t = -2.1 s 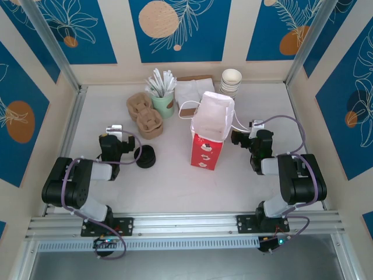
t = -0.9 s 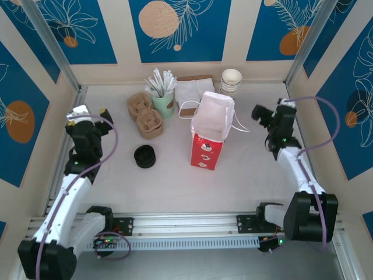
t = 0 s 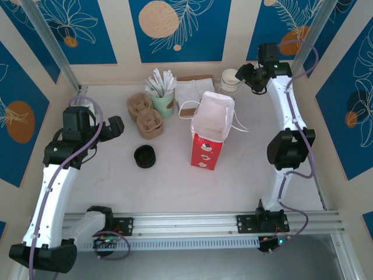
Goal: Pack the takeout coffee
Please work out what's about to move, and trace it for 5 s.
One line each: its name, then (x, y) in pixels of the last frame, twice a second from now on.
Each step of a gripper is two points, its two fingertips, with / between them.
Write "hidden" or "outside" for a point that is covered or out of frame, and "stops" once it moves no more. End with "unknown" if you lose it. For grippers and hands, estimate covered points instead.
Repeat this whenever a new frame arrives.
green paper cup: (230, 82) (230, 82) (230, 82) (230, 82) (232, 73) (244, 66) (259, 91) (254, 138) (239, 161) (224, 167) (208, 173)
robot's left gripper: (95, 130)/(118, 122) (96, 130)/(118, 123) (95, 132)/(118, 124) (94, 131)/(116, 123) (92, 131)/(115, 123) (92, 126)/(115, 119) (120, 131)/(139, 131) (164, 148)/(180, 156) (182, 152)/(197, 158) (186, 149)/(200, 153) (186, 146)/(201, 150)
robot's right gripper: (240, 77)/(250, 84) (240, 74)/(247, 79) (239, 78)/(244, 81) (240, 78)/(242, 79) (242, 71)/(242, 71) (258, 54)/(258, 54) (281, 89)/(281, 89) (269, 144)/(269, 144) (256, 161)/(257, 161) (244, 169)/(245, 170) (228, 174)/(228, 174)

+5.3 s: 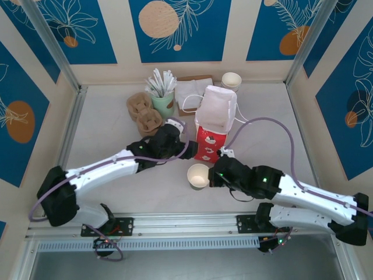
green paper cup: (199, 177) (187, 176) (179, 175) stops
black cup lid: hidden (145, 154) (145, 154) (145, 154) (145, 154) (145, 154) (146, 153) (147, 152) (147, 150) (146, 149) (145, 144)
robot's left gripper: (178, 141)/(195, 145) (138, 147)/(158, 146) (123, 163)/(142, 158) (124, 165)/(142, 159) (127, 164)/(140, 159) (133, 162)/(141, 159) (135, 158)/(142, 156) (136, 155)/(140, 154) (137, 154)/(140, 154) (135, 152)/(137, 151) (135, 147)/(136, 146)
robot's right gripper: (211, 172)/(211, 172) (198, 169)/(199, 169) (190, 170)/(191, 170) (187, 170)/(194, 170) (188, 160)/(197, 161) (191, 159)/(200, 160) (192, 158)/(201, 159) (194, 156)/(203, 157) (195, 155)/(205, 156) (195, 155)/(205, 156) (191, 153)/(200, 154)

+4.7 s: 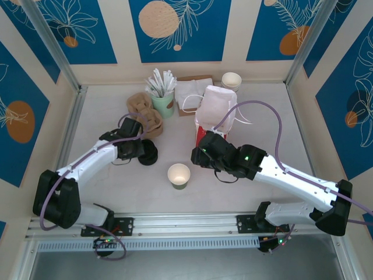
black cup lid: (145, 148) (146, 142) (148, 149) (148, 151) (154, 152) (163, 153) (168, 154) (168, 157) (167, 159) (168, 158) (170, 157)
robot's left gripper: (135, 152)/(137, 151) (135, 145)/(137, 144) (138, 150)/(140, 150) (137, 151)/(139, 151) (132, 149)/(143, 150) (136, 140)/(148, 154) (152, 154)/(157, 171) (159, 156)/(161, 168) (157, 155)/(159, 168) (159, 158)/(159, 166) (160, 158)/(161, 160)
robot's right gripper: (195, 154)/(205, 156) (180, 150)/(189, 151) (156, 145)/(169, 144) (153, 150)/(162, 148) (159, 147)/(161, 147) (172, 147)/(174, 147) (177, 156)/(179, 156) (176, 158)/(177, 158) (175, 158)/(177, 159) (175, 159)/(177, 159) (174, 157)/(180, 157)

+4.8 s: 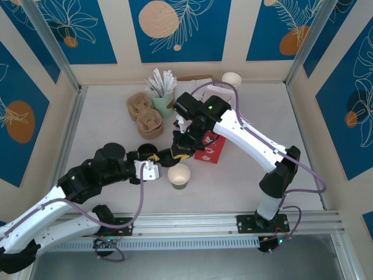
black cup lid: (168, 157) (172, 156) (172, 154) (171, 160) (176, 170) (175, 170) (176, 172) stops
robot's left gripper: (159, 159)/(159, 163) (163, 157)/(163, 158) (163, 156)/(163, 157) (162, 167)/(162, 168) (168, 175)/(169, 175) (167, 172)/(169, 172) (165, 174)/(170, 173) (165, 175)/(171, 174) (165, 173)/(172, 171) stops
robot's right gripper: (175, 158)/(177, 158) (174, 154)/(185, 155) (202, 146)/(215, 148) (212, 165)/(222, 166) (207, 174)/(216, 176) (205, 173)/(212, 174) (201, 172)/(208, 174) (198, 172)/(205, 174) (196, 173)/(203, 176) stops

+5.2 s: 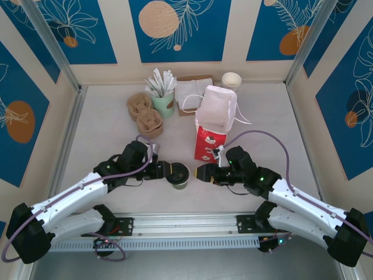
black cup lid: (177, 173) (179, 173) (181, 174) (183, 173) stops
robot's left gripper: (165, 171)/(171, 170) (168, 172)/(174, 171) (170, 171)/(176, 171) (174, 170)/(180, 170) (172, 169)/(179, 169) (168, 169)/(178, 169) (170, 170)/(179, 170) (171, 169)/(179, 169) (172, 169)/(180, 169) stops

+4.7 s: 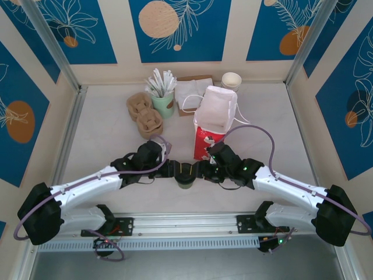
green paper cup: (185, 176) (185, 176) (186, 176) (185, 177) (186, 178) (187, 178) (187, 178) (185, 176) (176, 174) (169, 171) (169, 171)
black cup lid: (185, 173) (185, 173) (186, 173) (185, 176) (185, 176) (187, 176) (187, 176) (184, 174) (176, 172) (169, 169) (169, 169)
red paper bag: (214, 124) (214, 124) (214, 124) (214, 124) (214, 124) (214, 124) (214, 124) (213, 124) (209, 121) (206, 118) (206, 118)
robot's left gripper: (174, 170)/(180, 169) (175, 170)/(180, 170) (176, 171)/(181, 170) (173, 172)/(179, 172) (170, 172)/(177, 172) (161, 169)/(169, 169) (158, 168)/(166, 168) (154, 168)/(162, 168) (152, 168)/(160, 168) (149, 167)/(157, 167) (136, 145)/(148, 143)
robot's right gripper: (193, 171)/(201, 174) (193, 172)/(201, 174) (194, 172)/(202, 175) (193, 173)/(201, 175) (193, 174)/(203, 177) (194, 176)/(205, 180) (189, 180)/(200, 184) (184, 177)/(195, 181) (175, 174)/(185, 178) (168, 173)/(179, 176) (185, 171)/(197, 173)

